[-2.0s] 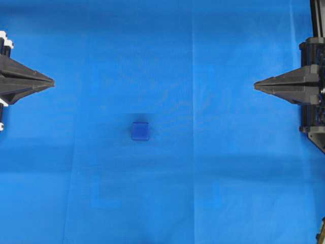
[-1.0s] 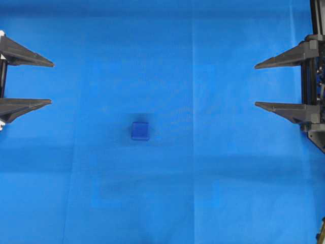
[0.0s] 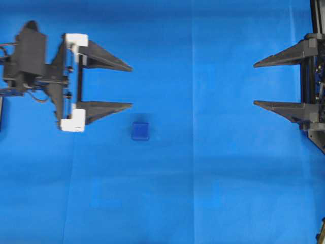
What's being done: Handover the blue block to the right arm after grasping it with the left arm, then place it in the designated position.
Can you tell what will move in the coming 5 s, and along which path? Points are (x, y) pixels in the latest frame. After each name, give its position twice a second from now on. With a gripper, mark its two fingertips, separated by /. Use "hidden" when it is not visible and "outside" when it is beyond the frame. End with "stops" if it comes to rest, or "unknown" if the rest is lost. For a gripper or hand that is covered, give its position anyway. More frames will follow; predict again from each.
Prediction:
robot's left gripper: (132, 65)/(131, 110) (150, 64)/(149, 109) (148, 79)/(147, 122) (146, 91)/(144, 133) (146, 91)/(145, 133) (146, 92)/(145, 134) (147, 96)/(147, 136) (146, 109)/(146, 143) (146, 115)/(146, 147) (147, 122)/(147, 142) (145, 127)/(145, 144)
robot's right gripper: (260, 107)/(257, 60) (260, 106)/(257, 60) (260, 106)/(257, 60) (259, 107)/(256, 61) (258, 106)/(255, 60) (258, 106)/(255, 60) (257, 107)/(254, 61) (253, 108)/(251, 63) (252, 107)/(249, 62) (250, 105)/(249, 60) (250, 105)/(249, 60)

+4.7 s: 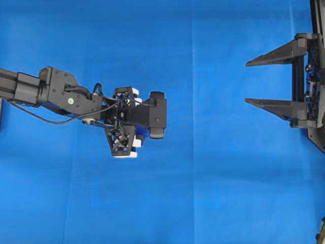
blue block: (140, 131) (140, 132) (133, 124) (127, 116) (121, 109) (121, 109) (121, 109) (121, 105) (115, 98) stops
robot's left gripper: (146, 126)/(145, 143) (145, 129)/(144, 146) (140, 116)/(139, 138) (131, 104)/(129, 128) (131, 103)/(129, 128) (131, 103)/(129, 127) (131, 103)/(129, 127) (134, 101)/(132, 125) (127, 89)/(124, 116) stops
robot's right gripper: (250, 105)/(249, 60) (250, 104)/(249, 60) (250, 105)/(249, 60) (250, 105)/(249, 60) (250, 105)/(249, 60) (250, 105)/(249, 60) (250, 105)/(249, 60) (250, 105)/(248, 60) (250, 105)/(248, 60) (250, 105)/(248, 60) (253, 104)/(255, 54)

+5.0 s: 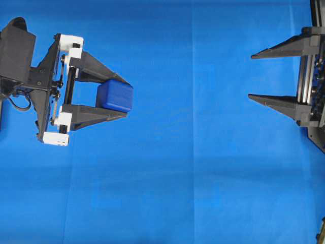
robot's right gripper: (253, 104)/(254, 54) (252, 101)/(262, 59) (248, 107)/(258, 77) (246, 110)/(256, 81) (247, 111)/(257, 81) (246, 111)/(255, 82) (221, 111)/(225, 82) (175, 114)/(171, 88) (126, 117)/(113, 92) (109, 112)/(95, 91) (107, 107)/(98, 93)

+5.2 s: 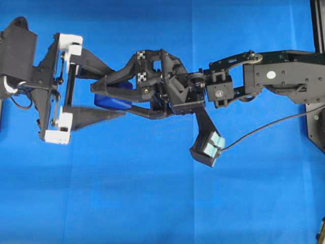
blue block: (114, 95) (128, 93) (163, 90) (183, 89) (186, 91) (191, 87) (192, 87) (193, 86) (198, 91) (202, 95) (203, 95)
robot's left gripper: (127, 84)/(123, 116) (128, 76)/(122, 126) stops
robot's right gripper: (107, 107)/(98, 93) (111, 104)/(102, 89) (162, 103)/(157, 87) (174, 100)/(170, 82) (176, 107)/(172, 77) (180, 104)/(178, 76) (181, 104)/(179, 75) (181, 103)/(180, 75) (185, 105)/(184, 79) (190, 110)/(191, 85) (190, 110)/(191, 86)

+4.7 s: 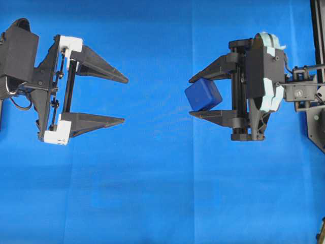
blue block: (203, 95) (203, 95) (188, 104) (161, 118) (147, 128) (148, 133) (150, 137) stops
robot's right gripper: (191, 110)/(191, 85) (190, 110)/(191, 86) (175, 121)/(176, 97) (148, 134)/(148, 114) (135, 141)/(136, 123) (129, 146)/(131, 129) (127, 155)/(131, 124) (129, 154)/(133, 125) (137, 142)/(142, 110) (165, 124)/(169, 87) (191, 114)/(194, 74)

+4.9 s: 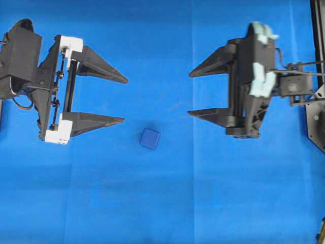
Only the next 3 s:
robot's right gripper: (186, 116)/(189, 77) (192, 114)/(194, 73) (207, 110)/(204, 64) stops

